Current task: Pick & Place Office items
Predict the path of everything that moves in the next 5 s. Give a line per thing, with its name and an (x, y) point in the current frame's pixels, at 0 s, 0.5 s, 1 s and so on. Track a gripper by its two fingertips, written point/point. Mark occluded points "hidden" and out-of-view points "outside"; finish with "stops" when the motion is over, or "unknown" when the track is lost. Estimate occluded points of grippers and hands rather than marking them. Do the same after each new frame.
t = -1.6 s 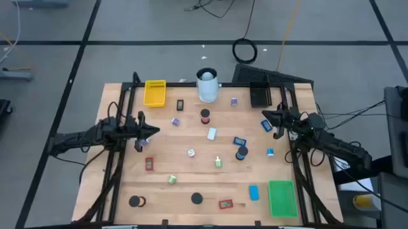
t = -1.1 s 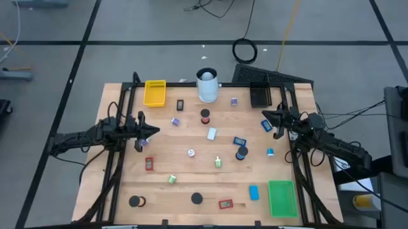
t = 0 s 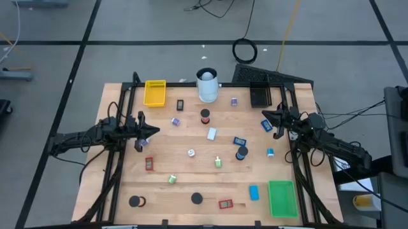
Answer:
robot's right gripper: (260, 114)/(260, 114) (260, 115)/(260, 115) (260, 115)/(260, 115) (262, 112)/(262, 112) (268, 110)/(268, 110) (263, 113)/(263, 113) (254, 112)/(254, 112) (252, 114)/(252, 114) (264, 134)/(264, 134) (269, 140)/(270, 140) (268, 147)/(274, 144)

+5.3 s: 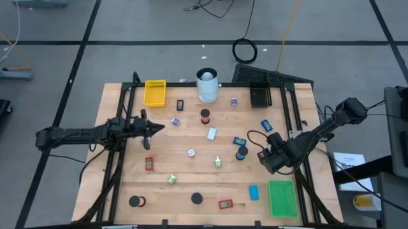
small blue pencil sharpener: (270, 152) hidden hidden hidden (223, 130) (214, 132) (206, 135) (201, 136) (200, 136) (198, 135) (185, 120)
robot's left gripper: (165, 127)/(165, 127) (167, 127)/(167, 129) (169, 129)/(169, 131) (172, 128)/(172, 130) (177, 133)/(177, 135) (190, 130)/(192, 139) (197, 130)/(200, 140) (197, 129)/(200, 139) (201, 132)/(203, 140) (202, 134)/(203, 138) (189, 118)/(192, 123)
robot's right gripper: (266, 151)/(275, 147) (268, 154)/(275, 151) (267, 155)/(272, 153) (261, 139)/(266, 135) (213, 132)/(216, 126) (205, 135)/(206, 129) (202, 138)/(203, 133) (201, 138)/(202, 133) (200, 139)/(201, 134) (200, 140)/(201, 134) (209, 127)/(213, 120)

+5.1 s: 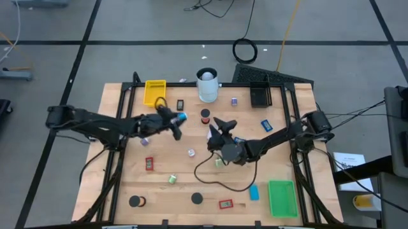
small blue pencil sharpener: (182, 116) (156, 94) (152, 90) (154, 88) hidden hidden hidden (159, 101) stops
robot's left gripper: (182, 112)/(185, 116) (155, 91)/(160, 93) (152, 90)/(157, 92) (153, 88)/(158, 89) (155, 89)/(161, 90) (155, 91)/(162, 94) (168, 103)/(168, 104) (176, 122)/(176, 122) (175, 129)/(175, 130) stops
robot's right gripper: (211, 123)/(215, 117) (223, 117)/(224, 117) (223, 117)/(223, 117) (222, 119)/(222, 119) (222, 119)/(222, 119) (224, 117)/(224, 117) (236, 113)/(236, 113) (248, 118)/(248, 118) (250, 132)/(251, 132) (249, 152)/(249, 152) (235, 170)/(234, 170)

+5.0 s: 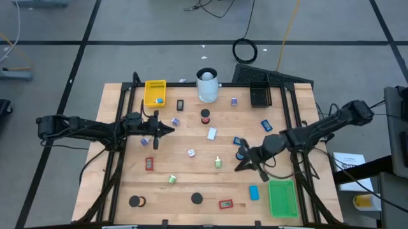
robot's right gripper: (235, 170)/(234, 170) (235, 137)/(236, 134) (238, 141)/(243, 134) (238, 150)/(246, 139) (237, 156)/(244, 145) (238, 156)/(243, 148) (238, 159)/(243, 150) (243, 165)/(247, 158) (260, 181)/(266, 174) (277, 197)/(284, 191) (280, 204)/(288, 198)

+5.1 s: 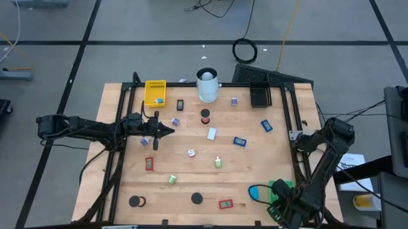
robot's right gripper: (279, 205)/(287, 199) (278, 207)/(286, 200) (278, 208)/(286, 202) (280, 209)/(288, 203) (278, 211)/(285, 204) (277, 211)/(286, 204) (273, 198)/(280, 191) (238, 168)/(238, 165) (212, 138)/(212, 138) (220, 126)/(220, 126) (216, 118)/(216, 118)

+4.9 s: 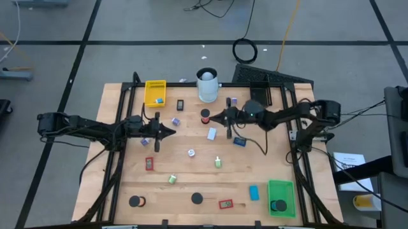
small red box: (149, 163) (149, 163) (149, 163) (149, 163) (149, 163) (149, 163) (150, 163) (151, 163) (169, 154) (187, 145) (201, 138)
robot's left gripper: (176, 132)/(176, 133) (176, 132)/(176, 133) (174, 139)/(174, 139) (164, 147)/(164, 154) (148, 155)/(154, 164) (144, 160)/(153, 168) (143, 163)/(148, 169) (147, 158)/(150, 164) (180, 147)/(181, 154) (193, 134)/(194, 140) (200, 133)/(201, 140)
robot's right gripper: (211, 118)/(211, 118) (238, 127)/(238, 127) (246, 125)/(246, 125) (246, 124)/(246, 124) (246, 124)/(246, 124) (246, 124)/(246, 124) (246, 124)/(246, 124) (246, 123)/(246, 123) (244, 123)/(244, 123) (227, 130)/(228, 130) (217, 138)/(220, 134)

